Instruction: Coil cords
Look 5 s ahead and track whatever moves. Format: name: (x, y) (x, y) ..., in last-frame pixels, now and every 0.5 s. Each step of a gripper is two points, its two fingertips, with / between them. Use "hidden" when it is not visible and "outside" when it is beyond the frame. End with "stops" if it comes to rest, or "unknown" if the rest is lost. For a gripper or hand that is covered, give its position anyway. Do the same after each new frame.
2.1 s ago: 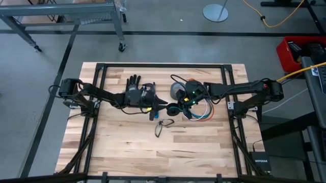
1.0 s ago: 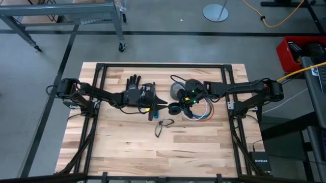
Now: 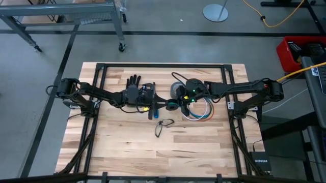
robot's left gripper: (168, 103)/(168, 106) (168, 103)/(168, 103) (168, 102)/(168, 102) (163, 98)/(163, 98) (164, 101)/(164, 101) (165, 105)/(165, 105) (164, 105)/(165, 105) (161, 107)/(162, 106) (160, 89)/(160, 90) (134, 81)/(134, 84) (129, 89)/(129, 92)
robot's right gripper: (170, 105)/(170, 105) (170, 105)/(170, 104) (178, 102)/(178, 100) (187, 101)/(187, 99) (188, 98)/(189, 96) (188, 98)/(189, 96) (189, 98)/(189, 96) (190, 99)/(191, 97) (196, 89)/(197, 87) (213, 80)/(214, 78) (217, 84)/(218, 83)

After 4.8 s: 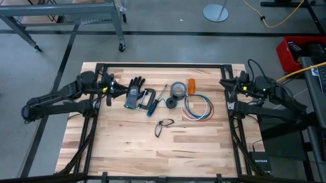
robot's left gripper: (128, 88)/(128, 91) (129, 92)/(129, 94) (127, 94)/(126, 96) (125, 95)/(125, 97) (122, 90)/(122, 92) (123, 88)/(123, 90) (123, 88)/(123, 90) (123, 88)/(124, 91) (123, 88)/(124, 91) (125, 90)/(125, 93) (125, 91)/(126, 94)
robot's right gripper: (219, 82)/(220, 80) (213, 87)/(214, 85) (208, 92)/(209, 90) (206, 93)/(207, 91) (207, 92)/(207, 90) (211, 89)/(212, 87) (215, 87)/(215, 86) (208, 90)/(208, 89) (204, 93)/(204, 91) stops

